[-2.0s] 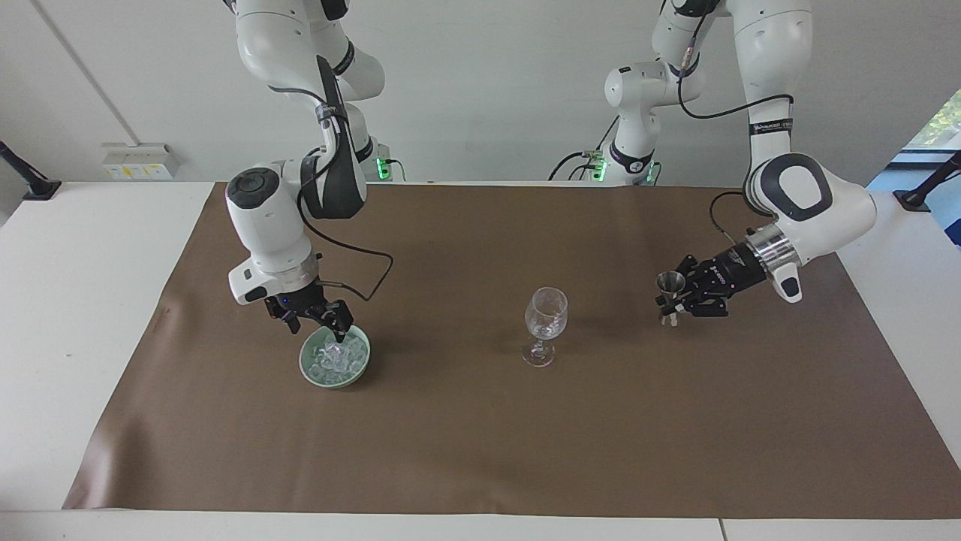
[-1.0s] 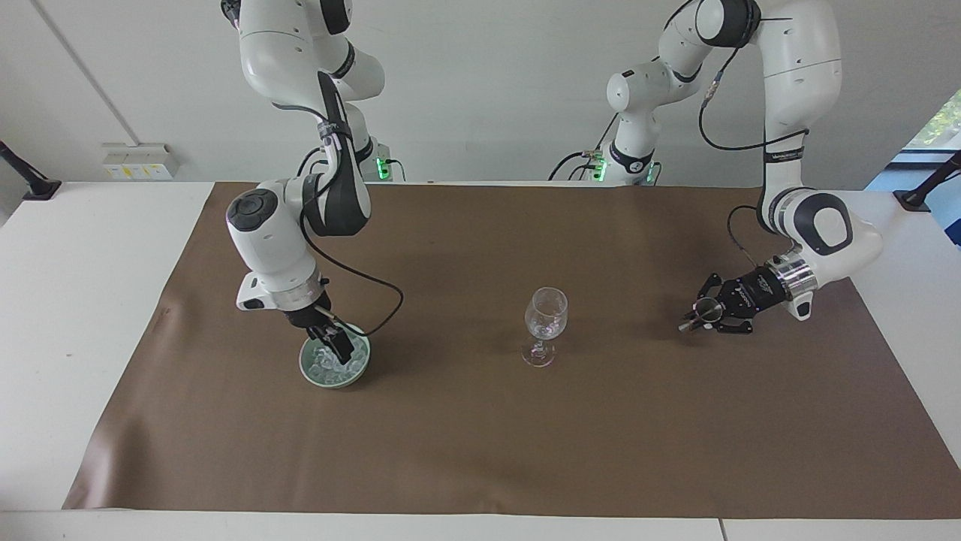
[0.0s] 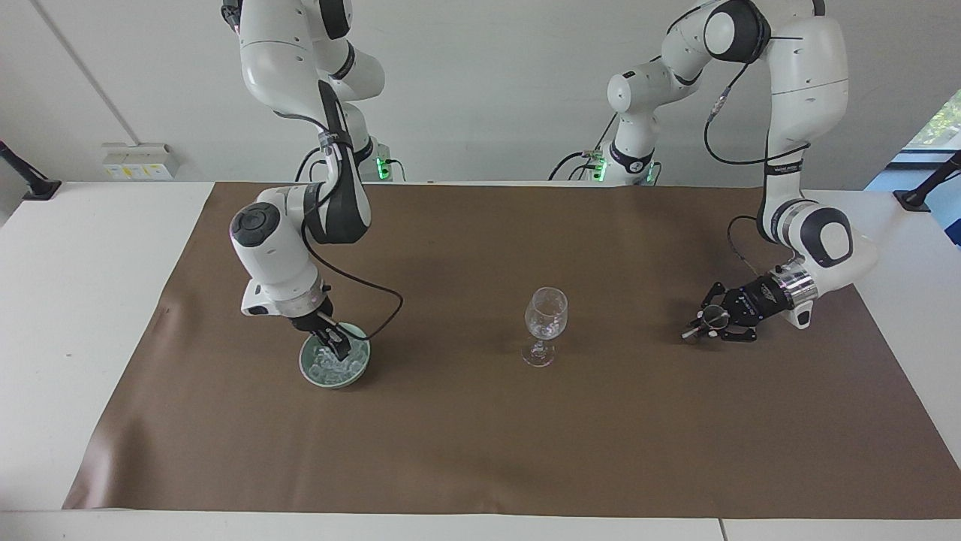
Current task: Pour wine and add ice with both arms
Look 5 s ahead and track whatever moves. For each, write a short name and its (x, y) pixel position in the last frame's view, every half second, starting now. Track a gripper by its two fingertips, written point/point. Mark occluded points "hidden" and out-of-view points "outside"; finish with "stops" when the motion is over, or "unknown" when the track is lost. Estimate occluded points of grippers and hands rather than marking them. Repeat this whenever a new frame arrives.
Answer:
clear ice cube: (342, 356) (338, 353) (334, 356) (394, 323) (455, 288) (505, 262) (533, 253) (543, 274) (548, 284) (550, 297) (552, 296)
robot's left gripper: (698, 337)/(692, 328) (697, 338)/(692, 329) (697, 339)/(691, 330) (698, 341)/(690, 328) (701, 343)/(689, 325) (709, 348)/(687, 312) (722, 343)/(701, 307) (751, 339)/(730, 302) (786, 315)/(767, 281) (789, 285)/(781, 257) (785, 269)/(799, 249)
robot's right gripper: (326, 343)/(344, 358) (330, 348)/(337, 354) (325, 352)/(333, 358) (366, 330)/(377, 333) (449, 290)/(462, 290) (501, 263)/(515, 260) (528, 255)/(542, 252) (537, 275)/(551, 272) (545, 287)/(559, 284) (545, 301)/(558, 299) (550, 298)/(563, 296)

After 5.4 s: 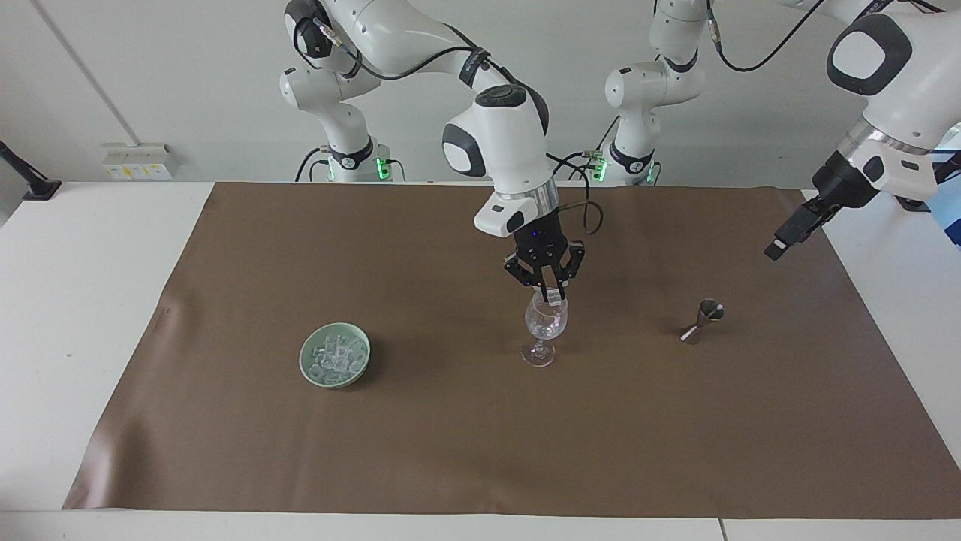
clear ice cube: (554, 295) (548, 299) (551, 298) (550, 305) (548, 320) stops
robot's left gripper: (774, 254)/(798, 238) (765, 231)/(806, 221) (735, 214)/(784, 209) (729, 210)/(780, 209) (740, 211)/(791, 209) (743, 211)/(794, 209) (738, 212)/(789, 210) (738, 209)/(790, 208) stops
robot's right gripper: (549, 299)/(562, 297) (544, 303)/(557, 301) (546, 301)/(559, 299) (543, 301)/(560, 299) (543, 301)/(560, 299) (535, 294)/(553, 291) (468, 287)/(489, 284) (359, 253)/(393, 251) (268, 208)/(316, 207) (226, 199)/(284, 199) (217, 197)/(275, 198)

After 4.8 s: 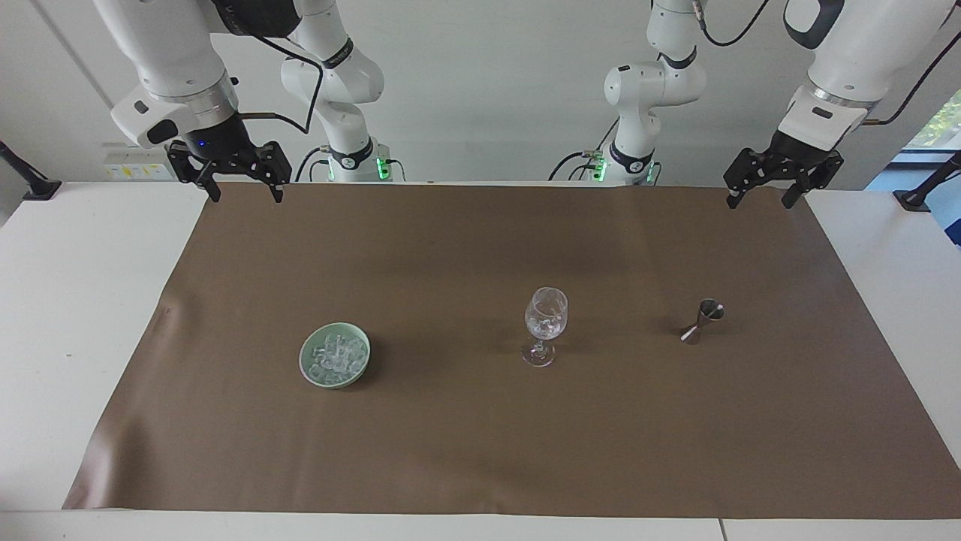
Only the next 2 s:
robot's right gripper: (219, 197)/(277, 198) (210, 198)/(268, 200) (185, 173)/(242, 176) (186, 162)/(242, 164) (188, 158)/(244, 160)

